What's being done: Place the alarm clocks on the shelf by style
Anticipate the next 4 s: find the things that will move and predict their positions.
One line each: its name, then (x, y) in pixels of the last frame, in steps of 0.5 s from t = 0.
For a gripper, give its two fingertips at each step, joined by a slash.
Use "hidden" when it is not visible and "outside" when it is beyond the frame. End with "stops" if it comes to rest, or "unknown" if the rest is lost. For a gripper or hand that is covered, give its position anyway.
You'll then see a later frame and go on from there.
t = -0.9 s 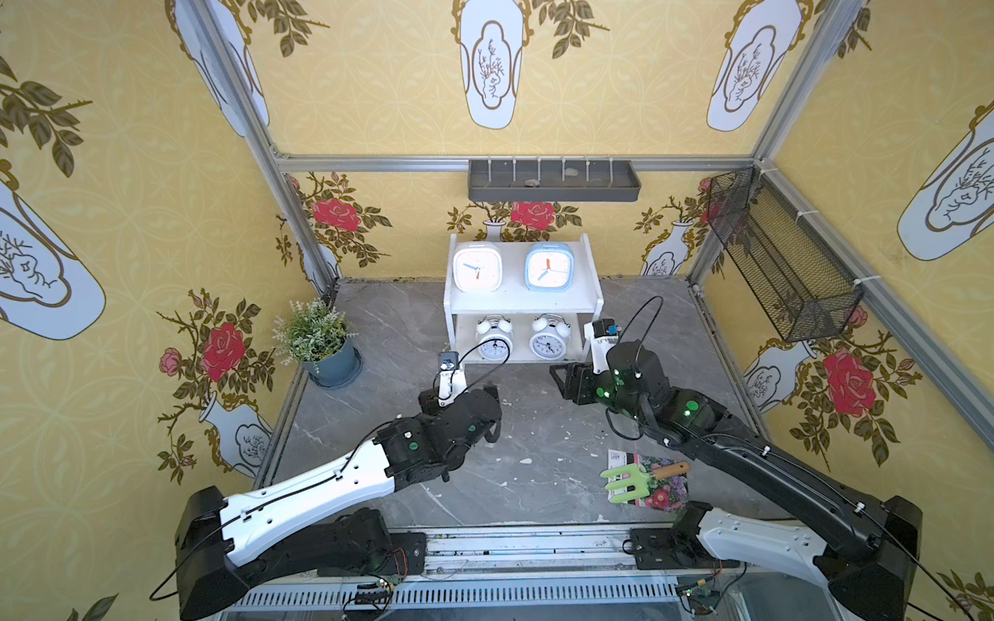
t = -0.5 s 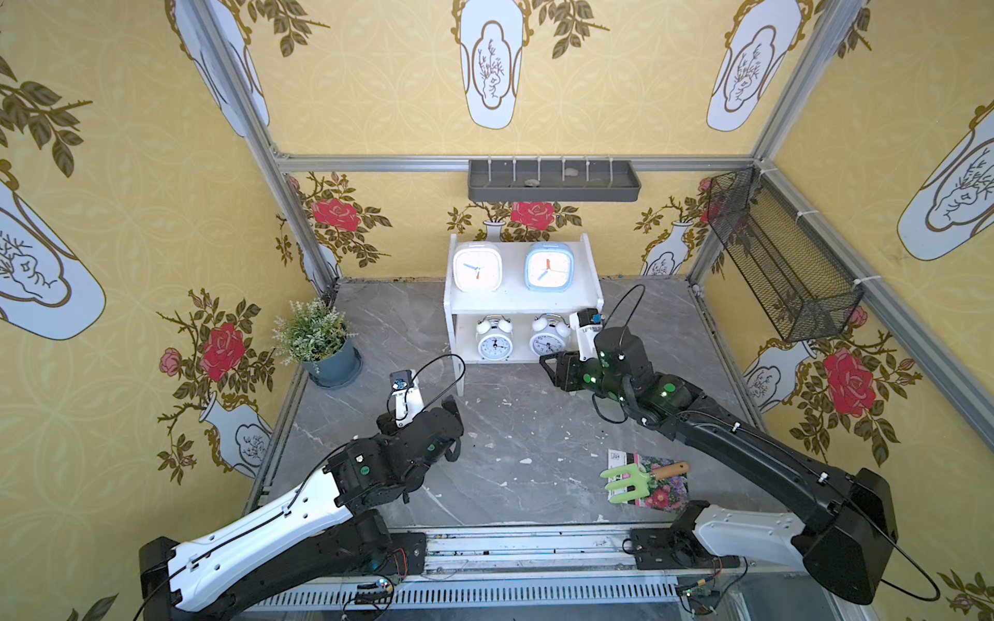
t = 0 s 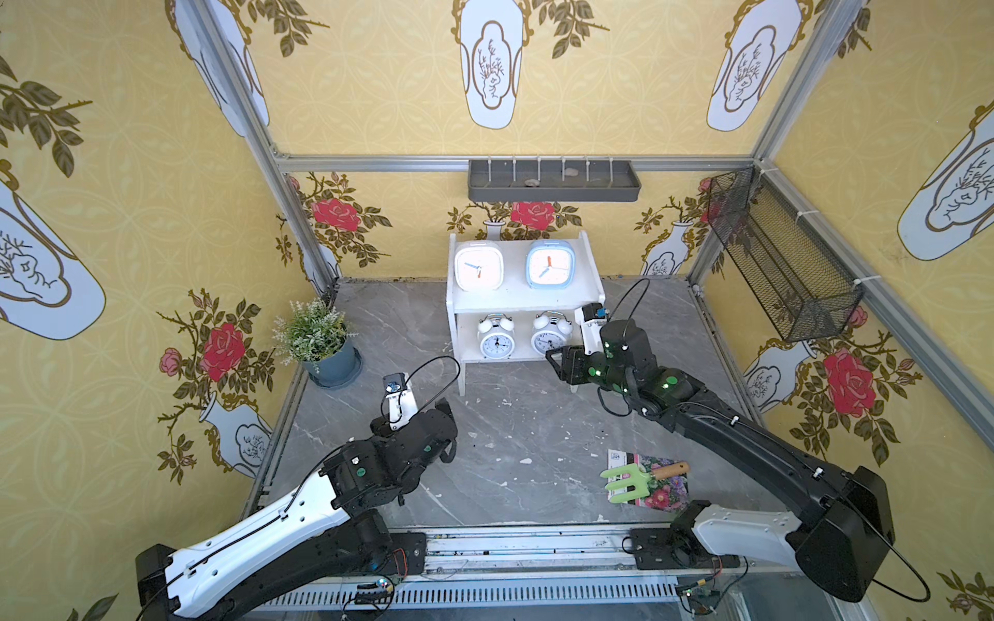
robot's left gripper: (399, 413)/(445, 401) (398, 412)/(443, 401) (394, 415)/(439, 403) (391, 415)/(437, 403) (358, 370)/(409, 356) (326, 345)/(374, 331) (326, 372)/(369, 358) (341, 384)/(383, 375) (348, 380)/(390, 373)
robot's right gripper: (548, 353)/(565, 352) (542, 363)/(560, 360) (543, 350)/(562, 347) (536, 355)/(556, 350) (582, 334)/(621, 331) (671, 296)/(712, 315) (681, 371)/(717, 392) (679, 390)/(716, 409) (664, 374)/(701, 387)

